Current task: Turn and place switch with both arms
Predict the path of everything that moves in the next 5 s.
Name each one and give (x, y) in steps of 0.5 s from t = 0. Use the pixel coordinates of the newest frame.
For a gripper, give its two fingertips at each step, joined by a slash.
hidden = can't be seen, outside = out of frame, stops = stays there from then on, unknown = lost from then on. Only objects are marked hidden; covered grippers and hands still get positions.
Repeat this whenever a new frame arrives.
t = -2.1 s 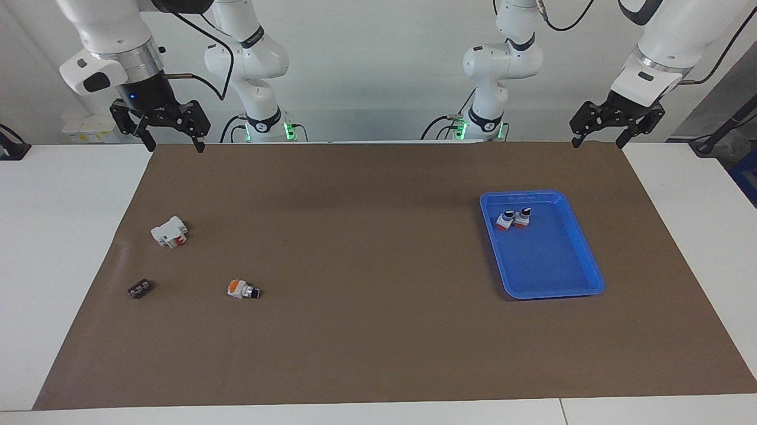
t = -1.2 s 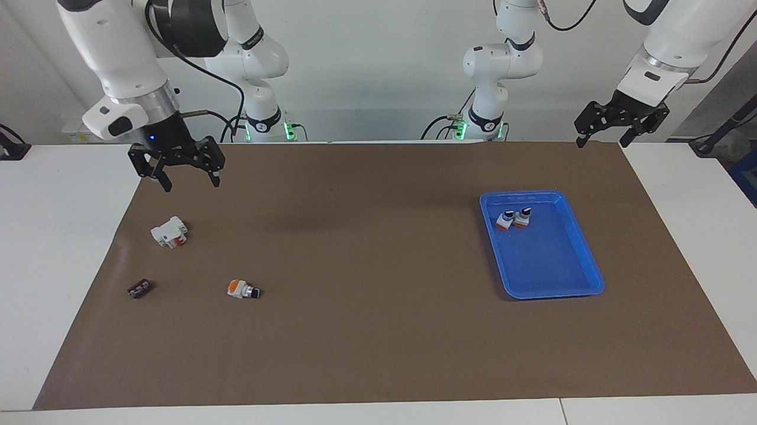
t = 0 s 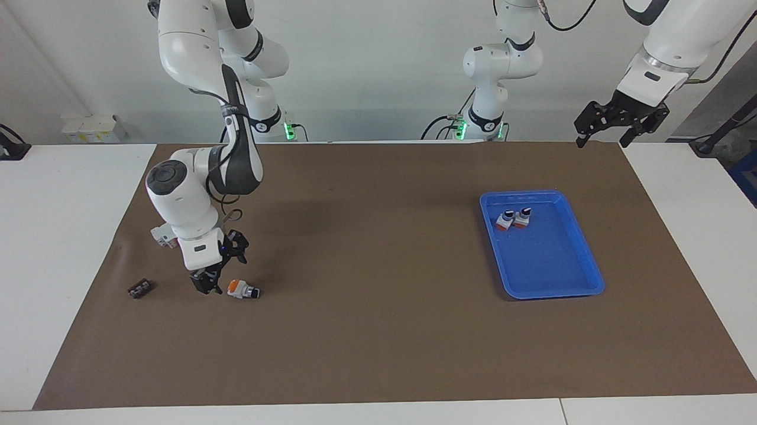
white and orange switch with black knob: (244, 289) (244, 289) (273, 281) (305, 272) (356, 240) (405, 195) (435, 166) (446, 158) (449, 154) (452, 151) (453, 149)
robot's left gripper: (583, 144)/(624, 142) (583, 144)/(624, 142) (583, 144)/(624, 142) (582, 144)/(623, 142) (569, 143)/(610, 144) (534, 150)/(576, 152) (519, 143)/(555, 150) (505, 132)/(531, 139) (482, 143)/(503, 144) (464, 148)/(480, 147) (464, 143)/(476, 142)
robot's right gripper: (220, 292)/(243, 265) (227, 302)/(245, 275) (239, 294)/(247, 281) (294, 288)/(297, 274) (348, 260)/(351, 245) (399, 209)/(401, 196) (430, 182)/(429, 170) (440, 174)/(438, 162) (443, 172)/(441, 160) (449, 166)/(446, 155) (449, 166)/(446, 155)

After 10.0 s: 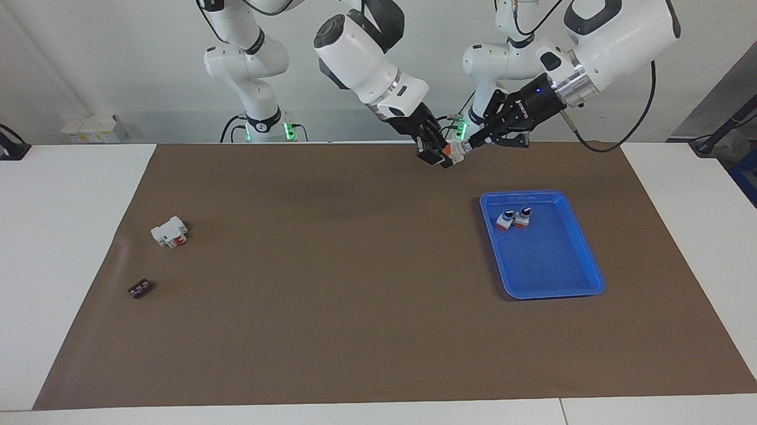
white and orange switch with black knob: (458, 150) (478, 162) (497, 179) (526, 203) (533, 230) (526, 242) stops
robot's left gripper: (475, 141)/(477, 145) (494, 148)/(496, 152) (511, 164)/(514, 167) (536, 187)/(538, 189) (541, 224)/(544, 227) (530, 231)/(534, 236) (531, 209)/(559, 232) (530, 190)/(567, 200) (550, 158)/(593, 164) (560, 156)/(603, 158) (558, 145)/(599, 146)
robot's right gripper: (449, 166)/(448, 152) (429, 179)/(430, 151) (386, 186)/(398, 155) (331, 201)/(359, 170) (226, 217)/(273, 201) (153, 164)/(198, 160) (146, 143)/(189, 144) (149, 144)/(192, 145) stops

